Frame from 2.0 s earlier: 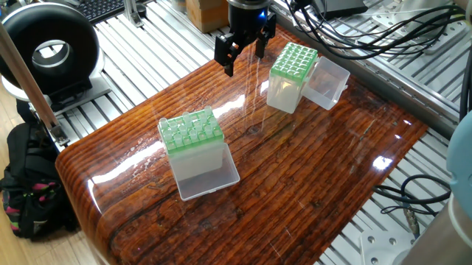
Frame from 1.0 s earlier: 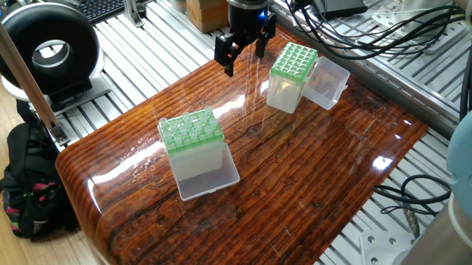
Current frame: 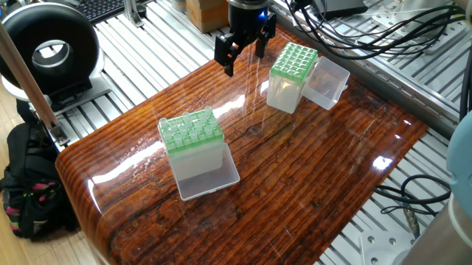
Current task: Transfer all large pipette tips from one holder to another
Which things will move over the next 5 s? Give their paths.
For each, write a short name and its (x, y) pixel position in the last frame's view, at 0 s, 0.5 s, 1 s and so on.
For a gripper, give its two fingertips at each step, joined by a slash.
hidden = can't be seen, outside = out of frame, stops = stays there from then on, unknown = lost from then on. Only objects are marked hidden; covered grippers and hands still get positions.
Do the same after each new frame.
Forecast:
gripper: (234, 66)/(235, 65) (228, 62)/(228, 62) (220, 68)/(221, 68) (220, 84)/(221, 84) (225, 83)/(225, 83) (228, 75)/(228, 75) (231, 73)/(232, 73) (232, 74)/(232, 73) (235, 74)/(235, 74) (205, 77)/(208, 73) (178, 100)/(181, 96)

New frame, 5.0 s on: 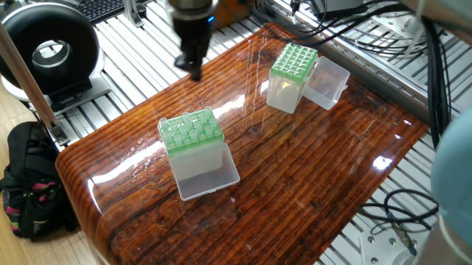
gripper: (194, 83)/(197, 79) (175, 105)/(179, 100) (167, 115)/(177, 102) (160, 121)/(169, 110) (157, 118)/(166, 107) (154, 117)/(164, 107) (156, 120)/(166, 110) (156, 123)/(166, 113) (158, 123)/(168, 114) (156, 125)/(166, 115) (156, 127)/(165, 118)

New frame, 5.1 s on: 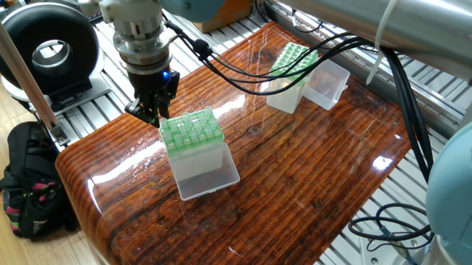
large clear pipette tip: (168, 138) (168, 139) (169, 140) (169, 140) (169, 138) (169, 134) (167, 129) stops
gripper: (157, 127)/(166, 118) (159, 129)/(168, 120) (161, 129)/(167, 123) (163, 128)/(166, 124) (163, 126)/(167, 122) (163, 122)/(166, 118) (160, 117)/(164, 114) (159, 112)/(162, 109) (159, 110)/(162, 107) (161, 109)/(164, 105) (161, 106)/(164, 103)

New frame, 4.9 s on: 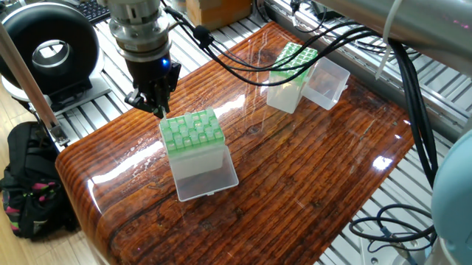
large clear pipette tip: (167, 128) (166, 122) (163, 108) (162, 100) (163, 94) (163, 90) (164, 84) (176, 67) (184, 61) stops
gripper: (161, 109)/(164, 105) (160, 104)/(164, 101) (158, 95)/(162, 91) (157, 88)/(160, 85) (157, 84)/(160, 81) (157, 77)/(161, 74) (157, 70)/(160, 67) (158, 61)/(161, 58) (176, 40)/(179, 37) (204, 36)/(206, 32) (210, 39)/(212, 36)

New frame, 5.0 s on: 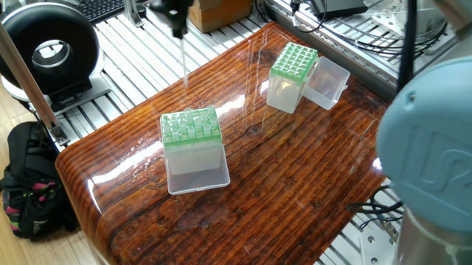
large clear pipette tip: (184, 61) (248, 50) (255, 50) (263, 51) (266, 51) (286, 35) (305, 18) stops
gripper: (180, 39)/(183, 36) (205, 36)/(207, 32) (210, 39)/(212, 36) (229, 36)/(232, 33) (251, 32)/(254, 29) (256, 33)/(258, 31) (266, 35)/(268, 32) (290, 11)/(292, 8) (308, 4)/(310, 0) (308, 0)/outside outside

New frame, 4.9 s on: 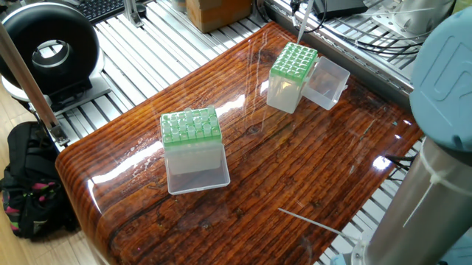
large clear pipette tip: (305, 18) (317, 22) (319, 23) (317, 28) (316, 30) (315, 31) (308, 55) (307, 61) stops
gripper: (320, 6)/(322, 3) (319, 8)/(321, 5) (317, 9)/(320, 6) (317, 10)/(319, 7) (314, 12)/(317, 9) (313, 14)/(316, 9) (313, 15)/(317, 9) (309, 13)/(313, 7) (283, 20)/(288, 15) (276, 26)/(281, 20) (273, 27)/(277, 21)

